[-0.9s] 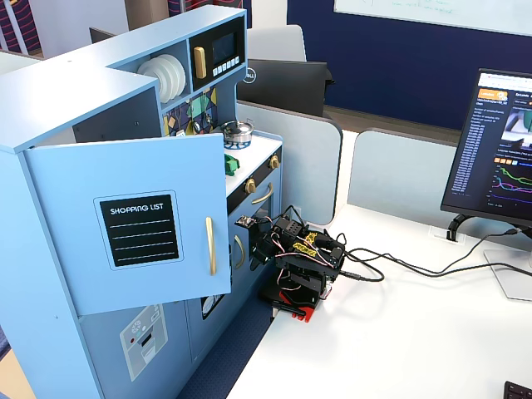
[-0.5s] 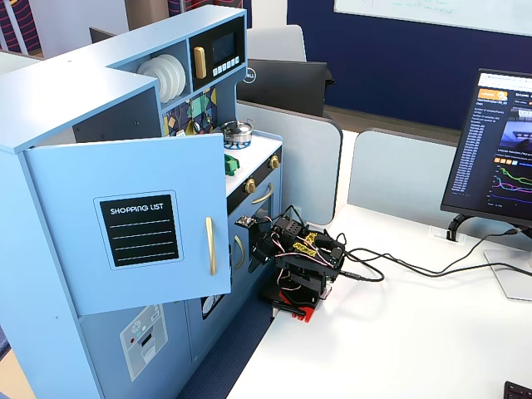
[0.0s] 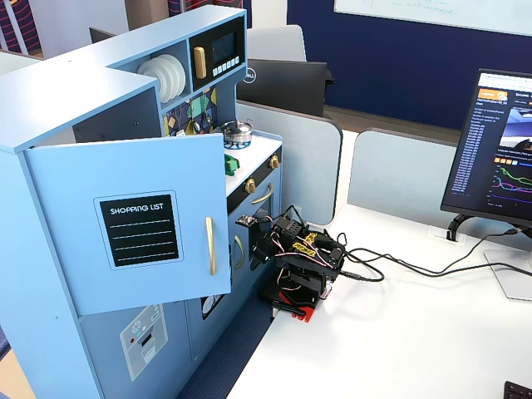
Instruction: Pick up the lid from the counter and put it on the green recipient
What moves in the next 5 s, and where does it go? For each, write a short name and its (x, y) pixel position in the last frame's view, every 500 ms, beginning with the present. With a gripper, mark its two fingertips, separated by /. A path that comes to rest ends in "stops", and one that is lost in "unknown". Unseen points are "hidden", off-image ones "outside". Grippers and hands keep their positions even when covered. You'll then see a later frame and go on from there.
green lid: (213, 160) (213, 160) (213, 160) (213, 160) (213, 160) (213, 160) (212, 159) (213, 146) (205, 118) (183, 128) (176, 142)
black robot gripper: (251, 270)/(254, 268) (237, 215)/(240, 214) (227, 179)/(231, 178) (224, 172)/(228, 169) (221, 167)/(228, 163) (218, 167)/(228, 163) (216, 165)/(225, 161) (220, 151)/(225, 148) (214, 122)/(219, 120) (195, 132)/(200, 130) (188, 147)/(193, 145)

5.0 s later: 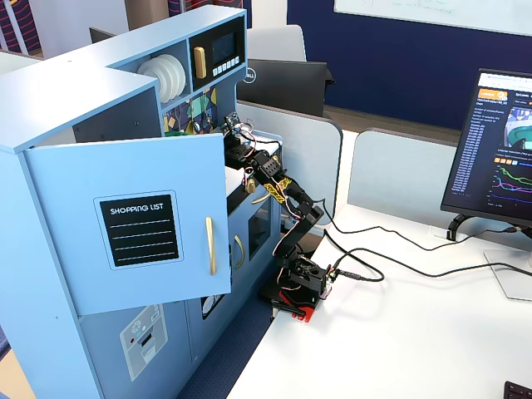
black robot gripper: (188, 147)/(193, 145) (184, 155)/(189, 152) (181, 163)/(186, 160) (179, 166)/(188, 161) (178, 167)/(193, 157) (180, 161)/(194, 152) (196, 145)/(207, 138) (211, 165)/(220, 158) (231, 230)/(233, 220) (251, 266)/(250, 258) (252, 271)/(255, 268)

